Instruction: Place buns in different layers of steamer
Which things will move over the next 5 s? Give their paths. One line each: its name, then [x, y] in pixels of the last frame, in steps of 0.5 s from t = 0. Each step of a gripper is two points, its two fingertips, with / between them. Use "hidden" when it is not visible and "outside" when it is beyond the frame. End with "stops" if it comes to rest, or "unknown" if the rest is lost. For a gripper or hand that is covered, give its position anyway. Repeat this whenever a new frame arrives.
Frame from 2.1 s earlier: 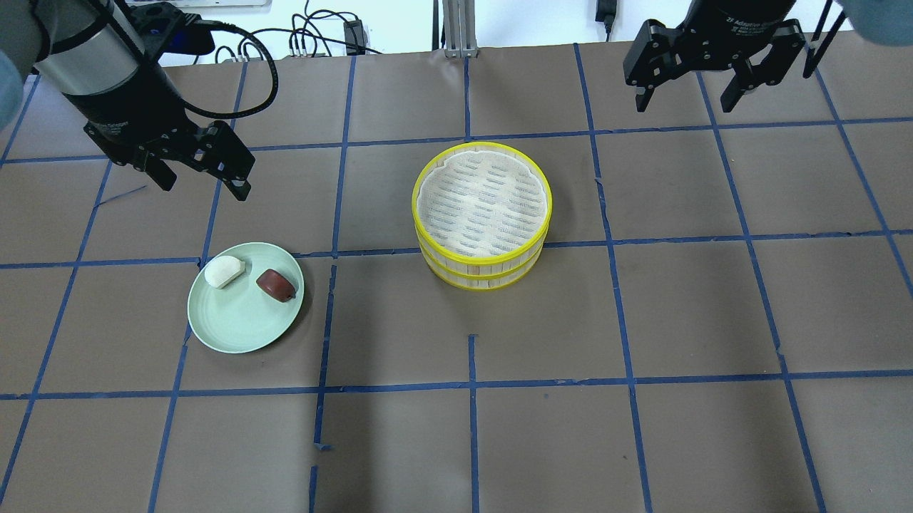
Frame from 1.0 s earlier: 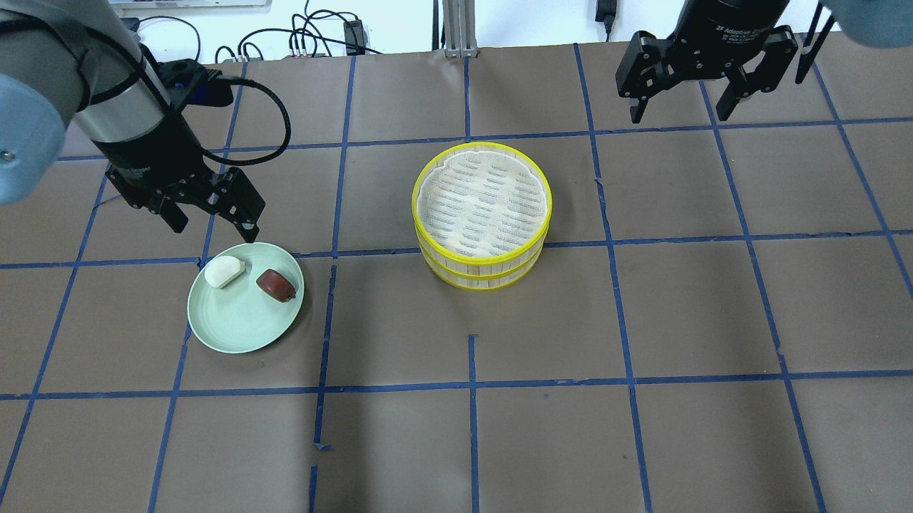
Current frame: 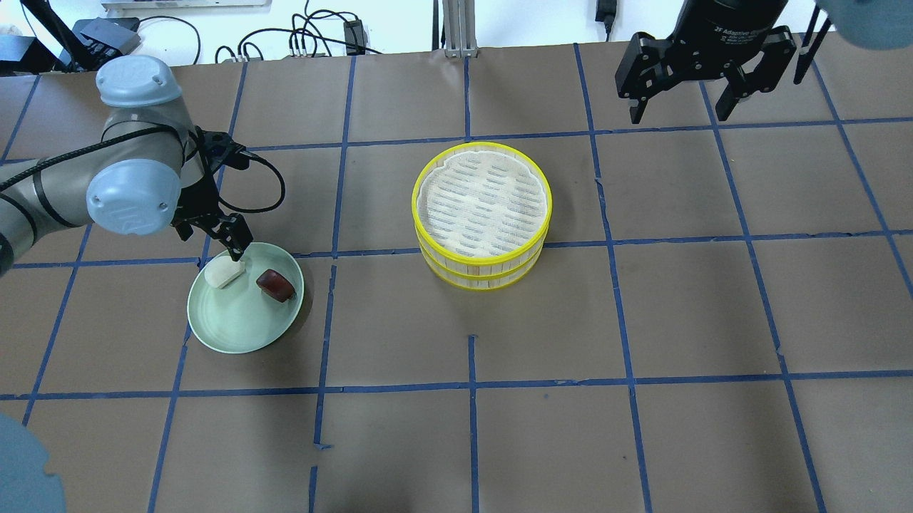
white bun: [222, 271] [221, 271] [214, 272] [242, 241] [270, 209] [295, 187] [314, 183] [322, 186] [322, 188] [354, 177] [395, 171]
yellow-rimmed steamer layer: [482, 208] [482, 208] [482, 208] [482, 208] [482, 208] [482, 208] [482, 208] [477, 202] [482, 191] [558, 174] [619, 156]
robot's left gripper: [190, 239]/[237, 258] [202, 248]/[245, 266] [200, 273]/[225, 285] [211, 267]/[215, 269] [245, 210]/[249, 210] [301, 187]/[304, 187] [313, 188]/[316, 188] [315, 192]/[318, 191] [316, 196]/[319, 196] [336, 186]/[340, 185] [421, 172]/[425, 170]
robot's right gripper: [637, 117]/[716, 115] [624, 119]/[700, 118] [555, 139]/[620, 138] [509, 165]/[566, 161] [503, 170]/[557, 165] [505, 183]/[557, 176] [509, 187]/[560, 179] [519, 188]/[547, 185] [543, 186]/[548, 186] [629, 159]/[635, 158] [710, 138]/[716, 137]

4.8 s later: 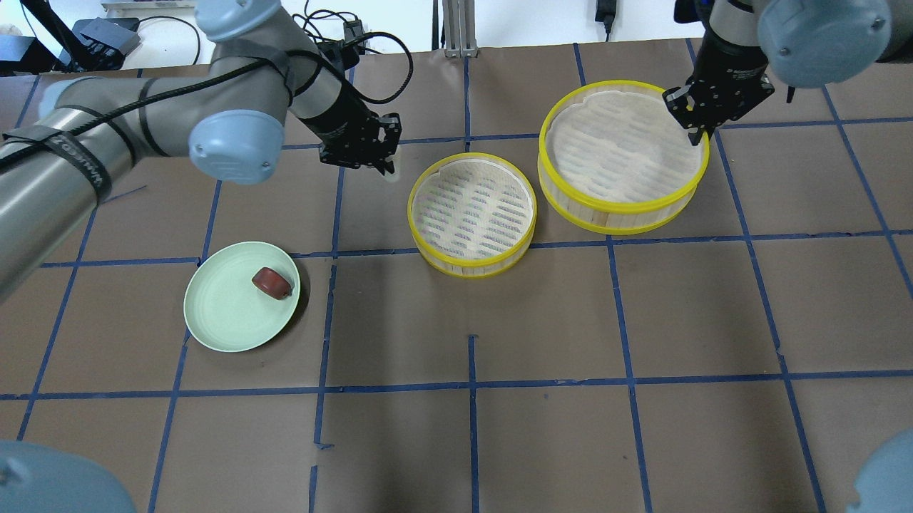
white bun: [389, 165] [402, 180] [414, 194] [426, 208] [427, 208] [427, 208] hidden hidden hidden hidden hidden
brown bun: [272, 282] [272, 282] [272, 282] [272, 282] [272, 282] [272, 282] [272, 282] [271, 260] [277, 226] [311, 188] [375, 166]
yellow-rimmed steamer layer: [623, 157] [614, 155] [604, 153] [595, 151] [531, 160] [504, 167] [468, 188] [474, 192] stops
robot's left gripper: [384, 171]/[388, 170] [450, 176]/[456, 172] [439, 184]/[482, 162] [371, 183]/[421, 181] [279, 235]/[330, 242] [253, 267]/[304, 276] [245, 283]/[292, 290] [264, 285]/[280, 287] [270, 228]/[278, 229] [307, 185]/[312, 185] [378, 166]/[383, 165]
robot's right gripper: [691, 141]/[697, 140] [714, 141]/[719, 140] [710, 142]/[715, 141] [660, 144]/[666, 144] [604, 157]/[609, 157] [545, 175]/[550, 175] [533, 187]/[538, 187] [541, 192]/[546, 192] [543, 198]/[548, 198] [543, 199]/[550, 199] [539, 173]/[586, 174]

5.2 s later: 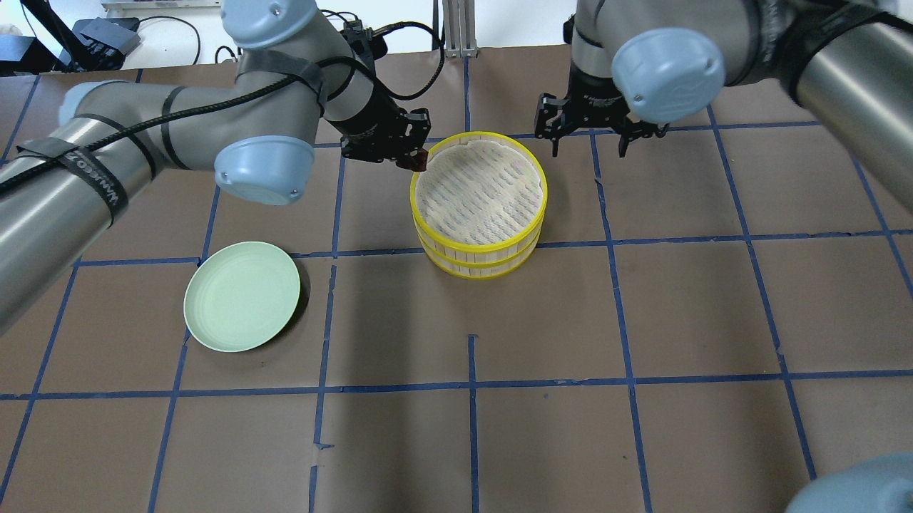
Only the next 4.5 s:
brown bun: [412, 158] [482, 182] [525, 190] stops
robot's left gripper: [409, 162]/[413, 160] [432, 159]/[461, 143] [382, 154]/[437, 143] [262, 177]/[321, 172] [196, 206]/[264, 203] [206, 217]/[274, 212] [212, 217]/[279, 214] stops
robot's right gripper: [558, 151]/[619, 152] [612, 114]/[684, 117] [615, 130]/[688, 132] [627, 138]/[702, 136] [638, 147]/[717, 143] [636, 150]/[714, 146] stops

